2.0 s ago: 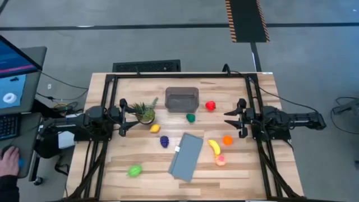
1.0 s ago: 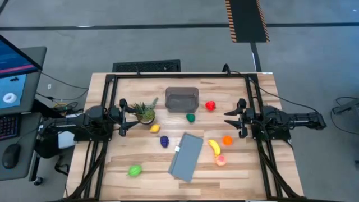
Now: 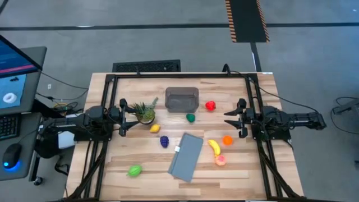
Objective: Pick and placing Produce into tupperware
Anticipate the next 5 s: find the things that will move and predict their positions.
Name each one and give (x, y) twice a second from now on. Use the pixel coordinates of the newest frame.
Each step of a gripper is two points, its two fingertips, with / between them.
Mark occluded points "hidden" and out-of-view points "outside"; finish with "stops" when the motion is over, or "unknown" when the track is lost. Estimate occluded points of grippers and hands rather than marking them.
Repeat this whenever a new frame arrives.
robot's left gripper: (141, 112)/(140, 121) (139, 109)/(138, 116) (137, 106)/(134, 112) (137, 101)/(136, 105) (137, 102)/(138, 105) (137, 111)/(132, 116) (149, 128)/(146, 134) (152, 132)/(149, 139) (150, 140)/(147, 146) (148, 143)/(145, 149) (145, 149)/(143, 154)
robot's right gripper: (224, 121)/(224, 114) (228, 114)/(227, 108) (245, 105)/(241, 100) (247, 104)/(243, 99) (241, 105)/(237, 100) (242, 107)/(237, 104) (242, 106)/(238, 102) (242, 105)/(238, 100) (242, 106)/(238, 101) (233, 109)/(230, 103) (231, 108)/(228, 102)

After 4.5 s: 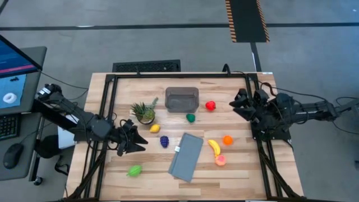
robot's left gripper: (148, 143)/(145, 149) (145, 149)/(143, 154) (143, 151)/(142, 156) (142, 152)/(141, 157) (140, 152)/(140, 157) (145, 148)/(144, 153) (147, 144)/(147, 149) (150, 144)/(151, 153) (152, 143)/(153, 153) (157, 134)/(157, 144) (158, 136)/(161, 145)
robot's right gripper: (233, 109)/(230, 103) (231, 108)/(228, 102) (231, 110)/(228, 104) (227, 118)/(224, 113) (224, 121)/(219, 114) (225, 119)/(220, 112) (225, 118)/(220, 112) (218, 119)/(214, 113) (217, 119)/(214, 113) (217, 119)/(214, 113) (215, 122)/(212, 116)

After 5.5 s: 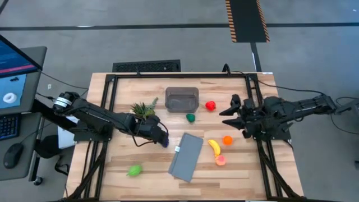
robot's left gripper: (159, 134)/(166, 137) (160, 135)/(170, 137) (162, 141)/(173, 142) (158, 139)/(169, 140) (157, 135)/(168, 136) (158, 134)/(169, 135) (160, 136)/(171, 138) (162, 138)/(173, 141) (163, 139)/(174, 142) (164, 142)/(174, 146) (166, 142)/(176, 147)
robot's right gripper: (223, 121)/(220, 113) (239, 115)/(236, 107) (243, 115)/(240, 107) stops

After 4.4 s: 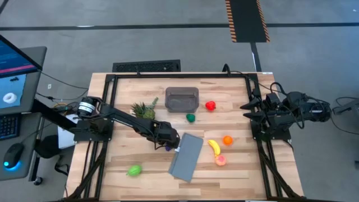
robot's left gripper: (165, 141)/(175, 145) (166, 143)/(176, 148) (167, 142)/(177, 146) (167, 142)/(175, 145) (167, 142)/(174, 145) (167, 143)/(174, 146) (169, 136)/(176, 140) (174, 117)/(181, 122) (175, 103)/(181, 108) (175, 91)/(181, 96) (176, 85)/(181, 90)

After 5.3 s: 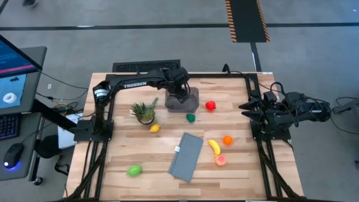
robot's left gripper: (178, 88)/(183, 93) (181, 94)/(185, 99) (182, 94)/(186, 99) (184, 94)/(188, 99) (186, 96)/(190, 101) (185, 96)/(190, 101) (184, 95)/(190, 102) (186, 95)/(192, 102) (181, 91)/(187, 100) (180, 92)/(187, 102) (170, 115)/(176, 127)

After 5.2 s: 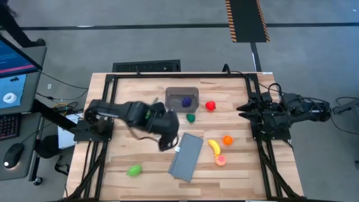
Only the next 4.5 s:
robot's left gripper: (168, 122)/(172, 136) (161, 136)/(163, 150) (135, 146)/(140, 159) (128, 157)/(135, 168) (128, 165)/(136, 174) (127, 166)/(135, 175) (125, 166)/(133, 175) (127, 166)/(135, 174) stops
robot's right gripper: (239, 114)/(236, 109) (233, 115)/(231, 109) (231, 119)/(229, 113) stops

